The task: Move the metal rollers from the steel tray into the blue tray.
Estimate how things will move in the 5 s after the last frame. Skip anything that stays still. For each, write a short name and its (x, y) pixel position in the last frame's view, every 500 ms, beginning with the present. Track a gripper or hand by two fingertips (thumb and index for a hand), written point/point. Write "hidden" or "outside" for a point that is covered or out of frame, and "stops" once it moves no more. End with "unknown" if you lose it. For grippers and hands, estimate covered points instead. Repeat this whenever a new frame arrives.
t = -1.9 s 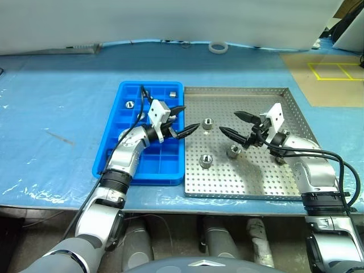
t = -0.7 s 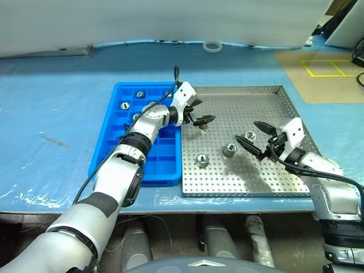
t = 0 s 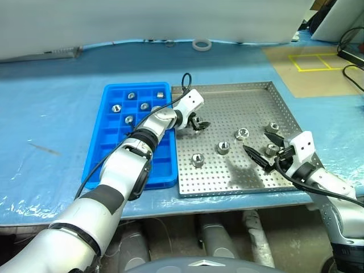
metal roller: (197, 122) (192, 119) (167, 90) (127, 116) (129, 119) hidden hidden (114, 136) (113, 137) (115, 137) (123, 134)
metal roller: (197, 160) (189, 159) (195, 160) (222, 166) (220, 165) (218, 165) (211, 163) (201, 161) (197, 161) (179, 151) (151, 134)
metal roller: (223, 148) (214, 144) (220, 147) hidden hidden (243, 158) (238, 154) (227, 150) (223, 149) (224, 150) (231, 153)
metal roller: (242, 134) (230, 130) hidden (276, 149) (273, 148) (271, 147) hidden (242, 136) (242, 135) (245, 136) (254, 140)
metal roller: (272, 150) (259, 144) hidden (305, 172) (303, 171) (301, 170) (288, 163) (275, 154) hidden hidden hidden
metal roller: (272, 128) (258, 122) (267, 125) (308, 150) (305, 148) (303, 147) (292, 139) (276, 131) hidden hidden hidden
left gripper: (200, 113)/(210, 123) (195, 114)/(204, 119) (167, 78)/(178, 82) (123, 102)/(136, 105) (125, 107)/(138, 111) (131, 107)/(152, 112) (178, 105)/(192, 120) (202, 134)/(202, 154) (205, 161)/(202, 175) (186, 151)/(188, 160) (155, 127)/(163, 134)
right gripper: (264, 133)/(243, 146) (260, 127)/(238, 139) (217, 104)/(201, 118) (177, 112)/(169, 130) (176, 115)/(168, 133) (183, 116)/(175, 133) (231, 112)/(216, 126) (255, 116)/(235, 126) (252, 118)/(232, 128) (234, 115)/(216, 126) (206, 111)/(193, 124)

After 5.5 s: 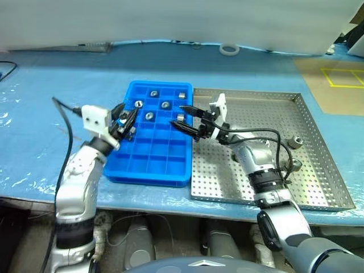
metal roller: (131, 131) (137, 129) (137, 129) (137, 129) hidden (118, 135) (113, 137) (107, 140) (102, 142) (102, 143) (99, 145)
metal roller: (123, 117) (113, 144) (117, 151) hidden (126, 159) hidden (106, 169) (102, 172) (99, 175) (98, 176) (96, 178)
metal roller: (237, 156) hidden hidden hidden (242, 155) (230, 151) (223, 148) (218, 147) (214, 146) stops
metal roller: (263, 144) (269, 147) (268, 147) (267, 147) hidden (246, 138) (241, 135) (235, 133) (231, 131) (231, 131) (228, 129)
metal roller: (293, 165) (299, 169) (299, 169) (299, 169) (296, 167) (279, 157) (270, 152) (263, 148) (260, 146) (260, 145) (256, 143)
metal roller: (295, 142) (302, 147) (302, 147) (302, 147) (298, 144) hidden (270, 129) (265, 126) (259, 123) (259, 123) (256, 121)
left gripper: (125, 103)/(138, 107) (114, 130)/(127, 134) (119, 138)/(131, 142) (120, 135)/(140, 143) (144, 116)/(162, 128) (187, 109)/(202, 125) (207, 114)/(219, 132) (214, 117)/(224, 137) (215, 119)/(224, 139) (216, 124)/(225, 144) (219, 138)/(223, 153)
right gripper: (179, 106)/(169, 122) (169, 112)/(160, 129) (171, 114)/(162, 130) (173, 114)/(164, 130) (197, 107)/(185, 121) (237, 107)/(219, 118) (256, 114)/(235, 124) (263, 116)/(241, 125) (263, 116)/(241, 126) (262, 112)/(241, 122) (264, 115)/(242, 126)

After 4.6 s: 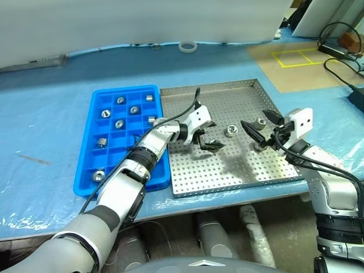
metal roller: (102, 143) (98, 146) hidden hidden hidden hidden hidden hidden hidden (142, 126) (143, 126)
metal roller: (98, 176) (96, 179) (112, 168) (130, 158) hidden (130, 158) hidden hidden (118, 163) (133, 155) (134, 155)
metal roller: (214, 146) (213, 147) (171, 133) (134, 130) (143, 136) (149, 145) hidden hidden (138, 149) (152, 144) (153, 143)
metal roller: (231, 131) (227, 129) hidden (271, 147) (272, 148) hidden hidden (249, 139) (209, 112) (169, 119) (170, 127)
metal roller: (260, 145) (255, 142) (277, 155) (301, 169) (302, 170) hidden hidden (279, 158) hidden (304, 172) (305, 172)
metal roller: (259, 123) (255, 121) (278, 133) (303, 147) (304, 148) (301, 147) (293, 141) (284, 135) hidden (307, 150) (309, 150)
left gripper: (217, 125)/(225, 146) (220, 142)/(223, 155) (175, 125)/(183, 133) (133, 119)/(147, 124) (144, 126)/(157, 131) (160, 111)/(177, 124) (172, 114)/(187, 129) (184, 117)/(197, 135) (157, 110)/(172, 126) (130, 122)/(149, 137) (140, 119)/(158, 135)
right gripper: (262, 110)/(241, 121) (264, 117)/(242, 127) (214, 115)/(202, 132) (169, 116)/(166, 137) (167, 119)/(164, 140) (204, 101)/(193, 117) (221, 116)/(213, 128) (238, 132)/(233, 138) (203, 105)/(195, 112) (164, 111)/(159, 122) (171, 111)/(164, 125)

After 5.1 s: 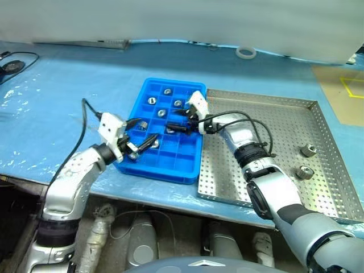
metal roller: (143, 126) hidden (114, 135) (113, 136) hidden (140, 126) (140, 127) (133, 129) (120, 135) (114, 136) (118, 136)
metal roller: (134, 155) hidden (107, 167) (108, 166) (121, 161) (131, 155) (131, 155) hidden hidden (109, 168) (112, 166)
metal roller: (154, 143) hidden hidden hidden (141, 147) (150, 144) (151, 144) hidden hidden (127, 153) hidden
metal roller: (305, 172) (287, 160) (271, 151) (257, 141) (196, 119) (167, 148) (166, 153) (161, 161) (151, 168) hidden (150, 168)
metal roller: (309, 150) hidden (272, 129) (271, 128) hidden (304, 148) (304, 148) (295, 143) (279, 133) (271, 129) (266, 131)
left gripper: (142, 119)/(159, 134) (186, 112)/(200, 130) (203, 117)/(214, 136) (192, 115)/(204, 134) (154, 104)/(170, 120) (130, 113)/(151, 126) (143, 114)/(160, 129) (170, 113)/(186, 129) (202, 108)/(216, 126) (212, 106)/(225, 125) (203, 108)/(216, 129)
right gripper: (172, 111)/(165, 126) (243, 110)/(227, 119) (270, 134)/(255, 140) (252, 134)/(243, 138) (185, 114)/(182, 121) (158, 143)/(157, 152) (156, 146)/(155, 158) (203, 129)/(195, 138) (279, 101)/(262, 103) (275, 124)/(265, 122) (266, 125)/(258, 127)

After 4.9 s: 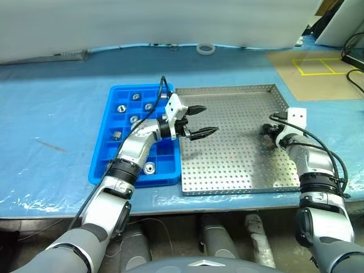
metal roller: (117, 136) (125, 133) (133, 130) (138, 128) (138, 128) (134, 129) (134, 129) (134, 129) (135, 129) (136, 128) (138, 128)
metal roller: (111, 167) (118, 163) (125, 160) (130, 158) (130, 158) (127, 159) (127, 159) (127, 159) (127, 158) stops
metal roller: (149, 168) (155, 167) (161, 166) (165, 165) stops
metal roller: (271, 131) (237, 134) (203, 137) (182, 142) (181, 146) (179, 146) (179, 146) (208, 117) (252, 72) hidden hidden
left gripper: (207, 108)/(219, 129) (180, 111)/(194, 129) (153, 114)/(170, 129) (134, 117)/(153, 131) (124, 122)/(143, 135) (98, 116)/(121, 124) (102, 115)/(124, 124) (118, 119)/(138, 132) (127, 117)/(146, 131) (133, 113)/(152, 127) (138, 108)/(156, 123)
right gripper: (271, 125)/(263, 126) (234, 128)/(228, 134) (196, 132)/(194, 142) (180, 129)/(178, 143) (214, 108)/(201, 120) (236, 106)/(219, 113) (238, 109)/(218, 120) (225, 112)/(211, 123) (217, 112)/(206, 124) (210, 112)/(199, 124) (204, 111)/(194, 124)
human hand: outside outside outside outside (355, 118)/(352, 110) outside (185, 139)/(178, 127) (207, 122)/(206, 113) (253, 77)/(255, 65) outside outside

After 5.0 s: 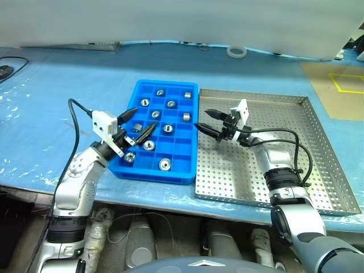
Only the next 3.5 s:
metal roller: (138, 128) hidden hidden (118, 135) hidden (147, 126) (146, 126) hidden
metal roller: (130, 157) hidden hidden hidden (115, 165) (138, 154) (137, 154) (130, 158)
metal roller: (149, 146) (145, 147) hidden hidden (134, 150) (158, 144) (156, 144) (149, 146)
metal roller: (168, 129) hidden hidden hidden (152, 131) hidden (176, 129) (169, 129)
metal roller: (165, 164) (161, 166) (155, 167) (150, 168) (152, 168) (172, 164) (171, 164) (163, 166)
metal roller: hidden (274, 151) (266, 147) (253, 137) (221, 100) (183, 134) hidden (184, 148)
left gripper: (138, 108)/(156, 123) (169, 110)/(184, 127) (188, 113)/(202, 131) (187, 112)/(200, 130) (161, 108)/(176, 125) (131, 117)/(151, 131) (136, 115)/(157, 129) (160, 108)/(176, 123)
right gripper: (204, 111)/(194, 124) (238, 111)/(222, 122) (264, 122)/(246, 129) (252, 131)/(238, 132) (213, 92)/(205, 96) (170, 128)/(169, 137) (175, 133)/(175, 147) (213, 114)/(202, 127)

